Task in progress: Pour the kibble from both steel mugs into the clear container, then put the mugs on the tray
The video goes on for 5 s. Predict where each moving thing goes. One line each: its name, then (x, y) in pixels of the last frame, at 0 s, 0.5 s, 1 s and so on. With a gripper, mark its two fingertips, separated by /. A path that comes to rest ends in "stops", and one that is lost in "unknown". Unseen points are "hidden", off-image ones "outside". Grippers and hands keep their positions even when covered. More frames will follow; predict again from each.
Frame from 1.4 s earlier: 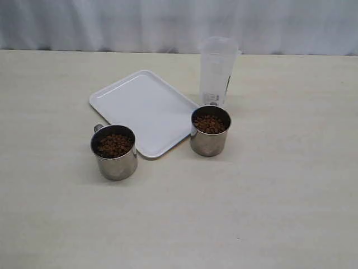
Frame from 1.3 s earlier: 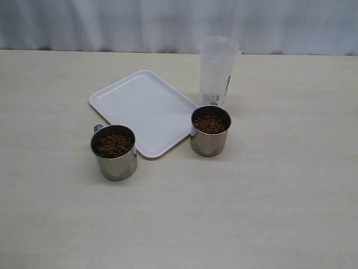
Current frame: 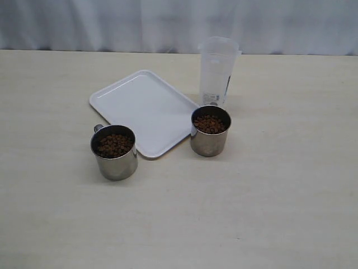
steel mug: (210, 131) (210, 131) (210, 131) (210, 131) (210, 131) (210, 131) (210, 131) (210, 131) (210, 130) (213, 128) (221, 122)
robot's right gripper: outside outside (329, 140)/(331, 139) (271, 129)/(273, 128) (237, 145)/(238, 143) (235, 154)/(246, 131) (232, 147)/(245, 125) (206, 141)/(220, 120) (196, 136)/(211, 114) (197, 133)/(211, 115) (200, 130)/(215, 112)

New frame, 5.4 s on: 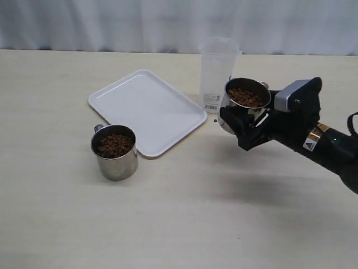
steel mug: (244, 107) (273, 122) (290, 134) (286, 140) (284, 138) (295, 127) (300, 116) (297, 83) (282, 35) (261, 31) (246, 29)
robot's right gripper: (226, 108)/(247, 94) (252, 122)/(279, 107) (267, 136)/(297, 118) (258, 144)/(285, 124) (263, 138)/(290, 121) (275, 115)/(305, 100) (277, 132)/(307, 119) (279, 85)/(315, 69) (266, 35)/(299, 12) (245, 29)/(268, 3) (240, 35)/(257, 6)

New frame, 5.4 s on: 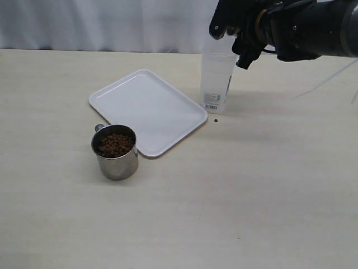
steel mug: (243, 26) (242, 25) (241, 24) (238, 22) (238, 22) (237, 25) (236, 27) (234, 26) (231, 25) (228, 27) (227, 26)
robot's right gripper: (241, 34)/(253, 2) (242, 34)/(251, 1) (240, 30)/outside (238, 30)/outside (241, 29)/outside (243, 24)/outside (241, 31)/(233, 1) (243, 27)/outside (237, 22)/outside (236, 20)/outside (239, 19)/outside

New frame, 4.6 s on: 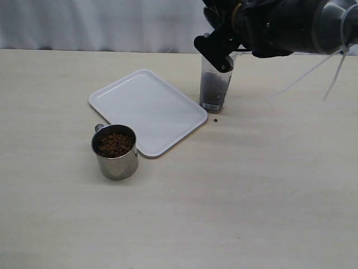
steel mug: (227, 27) (228, 26) (231, 26) (232, 18) (237, 12) (255, 28) (259, 95) (263, 139) (266, 147) (261, 152) (241, 154)
robot's right gripper: (236, 20)/outside (239, 19)/outside (245, 20)/outside (239, 22)/outside (243, 9)/outside (230, 47)/(257, 19) (223, 152)/(243, 118) (251, 156)/(270, 128) (246, 164)/(259, 136) (243, 168)/(254, 141) (229, 164)/(238, 138)

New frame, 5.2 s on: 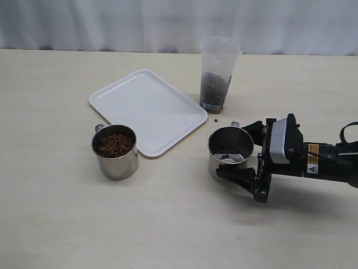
robot's right gripper: (217, 165)/(224, 138) (215, 164)/(222, 138) (215, 162)/(223, 137) (214, 162)/(224, 135) (217, 141)/(230, 116) (330, 115)/(333, 115) outside outside outside outside outside

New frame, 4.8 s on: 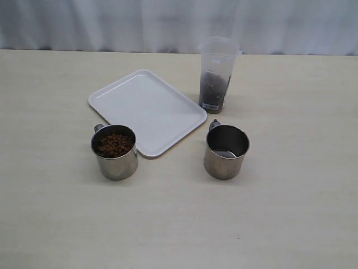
robot's left gripper: outside outside outside outside outside outside (83, 163)/(88, 169) (96, 146)/(114, 171) (112, 140)/(127, 164) (120, 135)/(133, 160) (121, 137)/(132, 158)

